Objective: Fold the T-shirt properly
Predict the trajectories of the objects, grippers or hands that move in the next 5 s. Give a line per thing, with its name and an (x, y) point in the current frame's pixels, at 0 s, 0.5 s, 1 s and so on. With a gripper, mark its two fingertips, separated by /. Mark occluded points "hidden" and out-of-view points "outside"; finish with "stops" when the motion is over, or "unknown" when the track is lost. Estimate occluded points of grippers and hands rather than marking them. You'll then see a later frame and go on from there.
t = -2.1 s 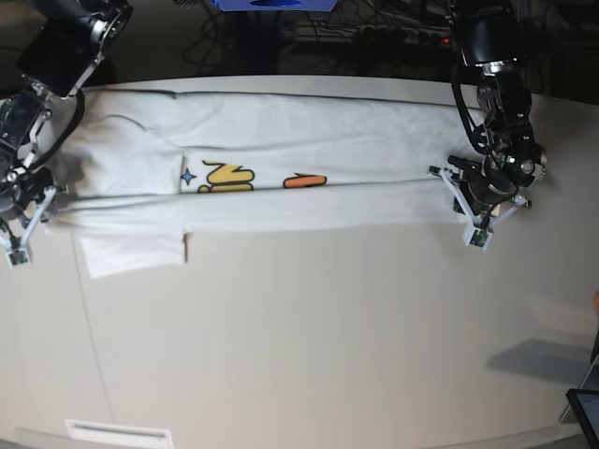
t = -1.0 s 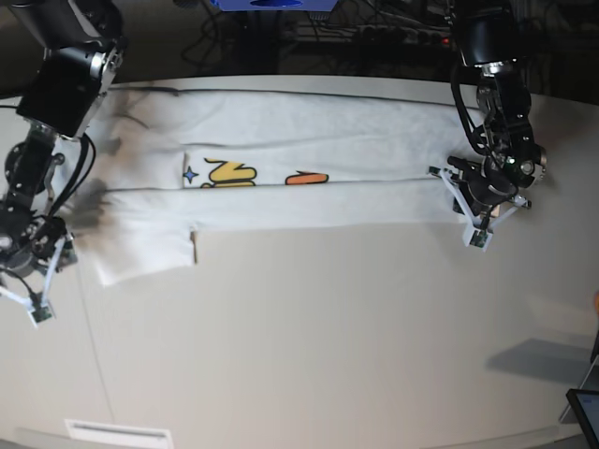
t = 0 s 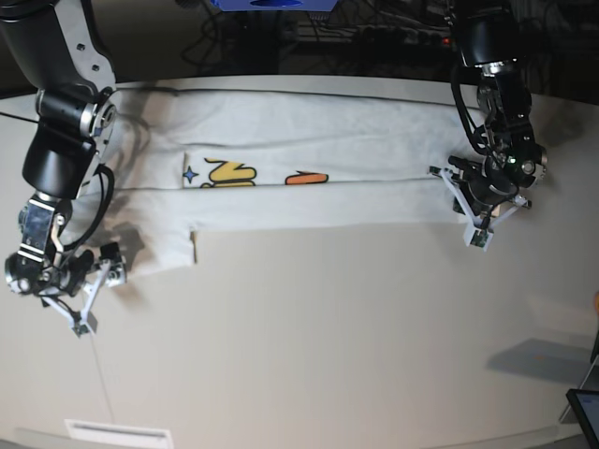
white printed T-shirt: (260, 164) (260, 166) (260, 167) (261, 165) (262, 163) (262, 159) (262, 155) (262, 152) stops
robot's left gripper: (456, 199)/(455, 199) (456, 199)/(455, 199) (456, 199)/(454, 198) (456, 199)/(454, 198) (461, 206)/(459, 206) (462, 208)/(461, 207) (468, 192)/(466, 191) (476, 185)/(475, 184) (477, 178)/(475, 177) stops
robot's right gripper: (118, 276)/(77, 286) (128, 270)/(87, 279) (117, 278)/(116, 278) (98, 254)/(96, 254) (86, 265)/(85, 266) (73, 245)/(71, 246) (72, 214)/(70, 214) (82, 198)/(81, 199) (89, 180)/(87, 181) (93, 163)/(90, 164) (94, 147)/(73, 152)

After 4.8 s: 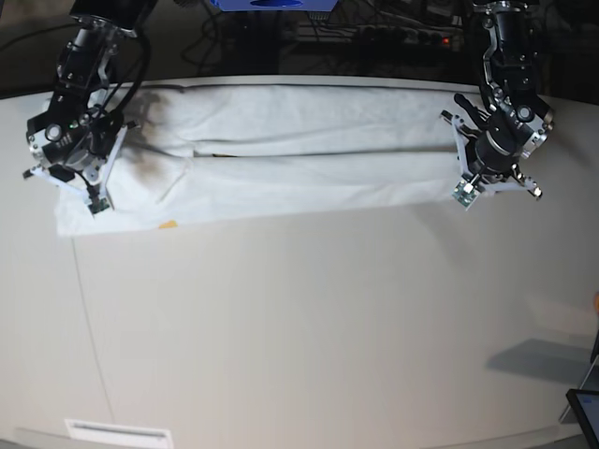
white printed T-shirt: (263, 150) (263, 147) (262, 144) (262, 144) (262, 144) (262, 144) (262, 149) (262, 173) (255, 207) (234, 210) (223, 210)
robot's left gripper: (473, 173)/(471, 172) (484, 178)/(483, 177) (472, 171)/(466, 164) (468, 174)/(457, 159) (444, 176)/(430, 156) (478, 207)/(478, 207) (441, 153)/(440, 152) (417, 162)/(417, 162) (398, 203)/(397, 203) (368, 213)/(368, 213) (387, 204)/(387, 204)
robot's right gripper: (98, 156)/(79, 164) (84, 141)/(62, 146) (62, 138)/(39, 139) (62, 141)/(33, 142) (40, 121)/(12, 117) (75, 169)/(75, 169) (78, 155)/(77, 155) (85, 175)/(84, 175) (77, 209)/(76, 209) (54, 216)/(53, 216) (36, 215)/(36, 215)

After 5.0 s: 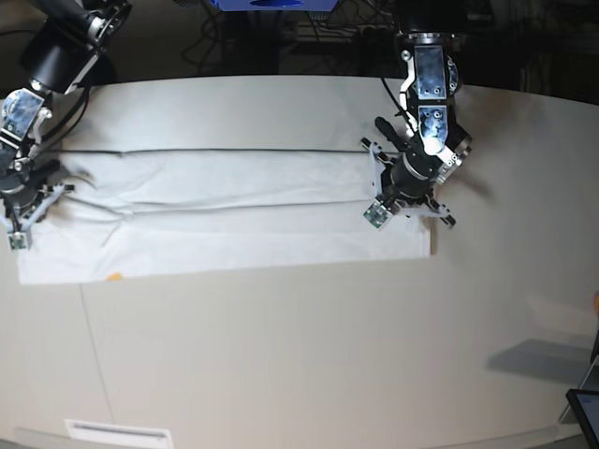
white printed T-shirt: (223, 210) (221, 209) (221, 209) (221, 209) (221, 209) (221, 209) (221, 209) (222, 208) (223, 207) (214, 210) (198, 212)
robot's left gripper: (387, 204)/(387, 204) (449, 225)/(448, 224) (509, 210)/(479, 204) (479, 205)/(454, 204) (462, 204)/(439, 205) (439, 211)/(417, 211) (419, 218)/(400, 220) (422, 219)/(403, 222) (414, 215)/(412, 215) (397, 240)/(393, 239) (322, 250)/(318, 249)

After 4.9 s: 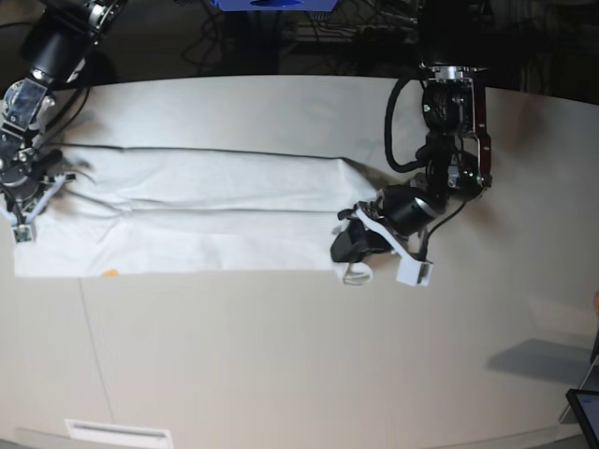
white printed T-shirt: (202, 212) (183, 212) (168, 212) (166, 212) (163, 211) (162, 210) (162, 210) (165, 209) (183, 204) (224, 204) (232, 205)
robot's left gripper: (338, 251)/(334, 250) (257, 243)/(254, 242) (233, 240)/(229, 239) (211, 232)/(208, 231) (205, 238)/(201, 237) (165, 232)/(150, 217) (240, 248)/(240, 247) (245, 214)/(245, 214) (278, 208)/(278, 208) (339, 208)/(339, 207) (339, 206)/(338, 206)
robot's right gripper: (39, 207)/(39, 207) (40, 207)/(39, 207) (40, 207)/(39, 207) (40, 207)/(39, 207) (40, 207)/(39, 207) (39, 207)/(39, 207) (40, 207)/(39, 207) (40, 208)/(38, 208) (27, 217)/(8, 220) (27, 206)/outside (72, 223)/(48, 218)

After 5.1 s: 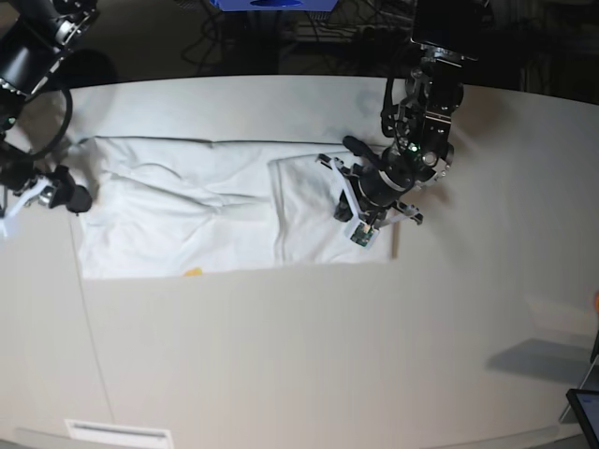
white printed T-shirt: (232, 205) (232, 205) (232, 205) (231, 205) (227, 206) (221, 207) (215, 209) (212, 208) (196, 212) (176, 219) (154, 223)
robot's left gripper: (339, 206)/(339, 206) (337, 206)/(337, 206) (335, 206)/(335, 206) (335, 206)/(335, 206) (318, 206)/(318, 206) (331, 223)/(331, 222) (398, 197)/(398, 197) (393, 194)/(392, 194) (341, 207)/(341, 207) (310, 210)/(310, 210) (277, 215)/(277, 214)
robot's right gripper: (84, 211)/(64, 204) (81, 214)/(62, 206) (107, 212)/(88, 206) (120, 212)/(107, 208) (132, 211)/(122, 209) (113, 207)/(110, 206) (102, 223)/(100, 223) (98, 221)/(96, 220) (95, 232)/(92, 231) (69, 242)/(66, 242) (51, 240)/(48, 240)

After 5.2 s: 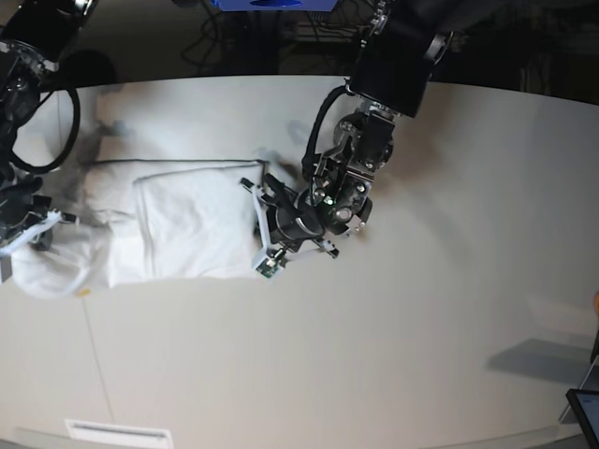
white printed T-shirt: (145, 224) (138, 225) (131, 226) (129, 227) (135, 227) (141, 227) (144, 227) (148, 225) (151, 224) stops
robot's left gripper: (264, 216)/(264, 216) (255, 215)/(255, 214) (239, 209)/(239, 209) (229, 207)/(229, 207) (229, 207)/(229, 207) (228, 206)/(228, 206) (227, 204)/(227, 204) (239, 205)/(239, 205) (326, 215)/(326, 215) (369, 205)/(368, 205) (370, 203)/(370, 202)
robot's right gripper: (46, 242)/(42, 241) (49, 257)/(46, 256) (60, 257)/(56, 256) (76, 262)/(72, 260) (121, 252)/(117, 251) (135, 243)/(130, 243) (150, 240)/(146, 240) (191, 242)/(173, 243) (161, 275)/(142, 273) (80, 260)/(80, 260) (89, 239)/(89, 239)

